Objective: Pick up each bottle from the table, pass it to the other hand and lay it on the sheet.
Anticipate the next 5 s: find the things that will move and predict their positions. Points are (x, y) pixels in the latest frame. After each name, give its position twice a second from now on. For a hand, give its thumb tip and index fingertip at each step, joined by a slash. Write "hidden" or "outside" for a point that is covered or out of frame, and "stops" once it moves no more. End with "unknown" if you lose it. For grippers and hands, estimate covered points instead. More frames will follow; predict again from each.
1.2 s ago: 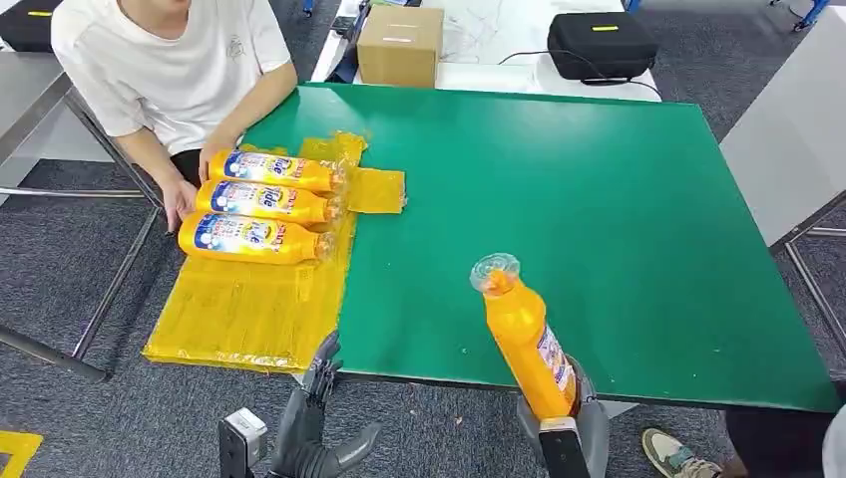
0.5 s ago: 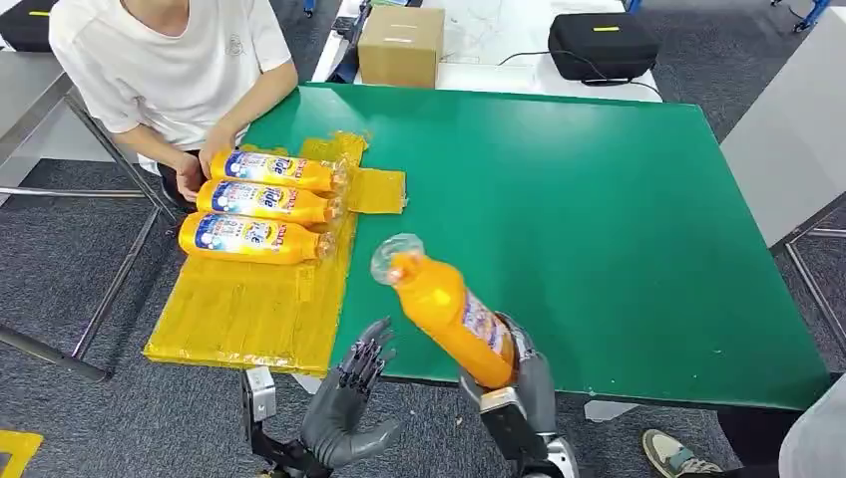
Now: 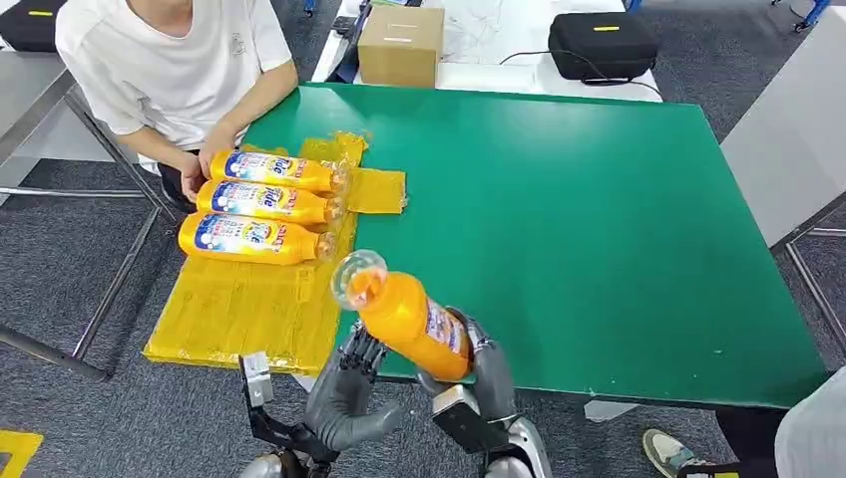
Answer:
orange detergent bottle: (410, 321) (387, 333) (369, 343) (374, 345) (350, 322) (312, 301) (300, 277) (279, 277) (267, 276) (280, 279) (299, 285)
left robot hand: (398, 409)/(374, 317) (390, 392)/(371, 289) (383, 378)/(375, 275) (393, 378)/(383, 302) (374, 347)/(352, 280) (351, 322)/(318, 261) (333, 305)/(304, 242) (314, 299)/(300, 245) (305, 297)/(299, 247) (327, 292)/(320, 244) (356, 280)/(336, 216)
right robot hand: (422, 374)/(448, 309) (403, 385)/(423, 316) (387, 393)/(403, 322) (390, 395)/(402, 324) (398, 383)/(446, 292) (468, 355)/(509, 275) (501, 340)/(534, 269) (492, 337)/(515, 264) (490, 337)/(510, 265) (491, 340)/(510, 271) (492, 345)/(511, 278)
second person's hand: outside outside outside outside outside outside (843, 304)/(831, 316) (804, 290)/(770, 306) (834, 259)/(814, 271) outside outside

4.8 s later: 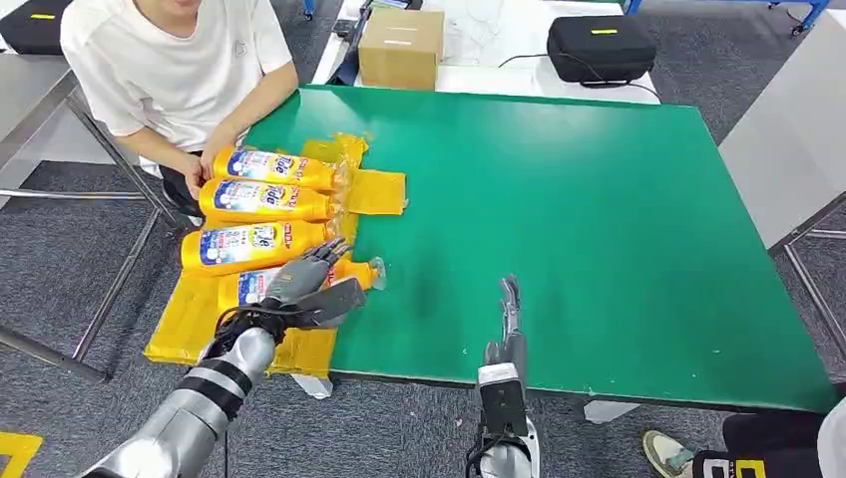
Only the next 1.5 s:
left robot hand: (357, 285)/(345, 242) (354, 272)/(322, 178) (315, 276)/(264, 190) (311, 284)/(256, 198)
right robot hand: (492, 343)/(510, 276) (492, 349)/(512, 281) (535, 363)/(572, 279) (545, 368)/(590, 277)

